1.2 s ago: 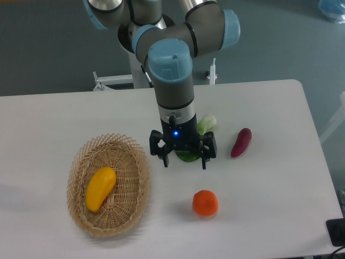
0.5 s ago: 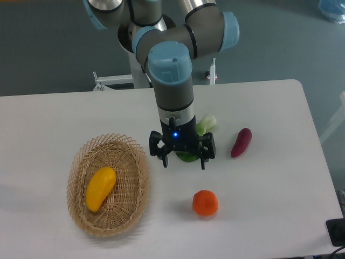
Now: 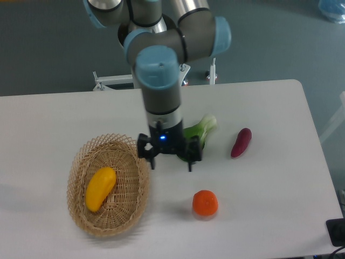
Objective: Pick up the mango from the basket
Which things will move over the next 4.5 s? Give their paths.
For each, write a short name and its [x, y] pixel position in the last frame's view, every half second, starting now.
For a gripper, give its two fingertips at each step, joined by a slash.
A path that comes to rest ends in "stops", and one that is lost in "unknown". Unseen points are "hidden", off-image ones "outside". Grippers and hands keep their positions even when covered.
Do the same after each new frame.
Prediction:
yellow mango: [100, 188] [100, 188] [100, 188] [100, 188] [100, 188] [100, 188] [105, 189] [151, 180] [196, 172] [227, 166]
gripper: [194, 168]/[159, 167] [133, 169]/[101, 164] [118, 170]/[90, 160] [115, 172]/[89, 162] [116, 179]/[91, 168] [116, 182]/[91, 171] [112, 183]/[96, 176] [116, 181]/[101, 176] [182, 172]/[166, 167] [259, 152]/[242, 147]

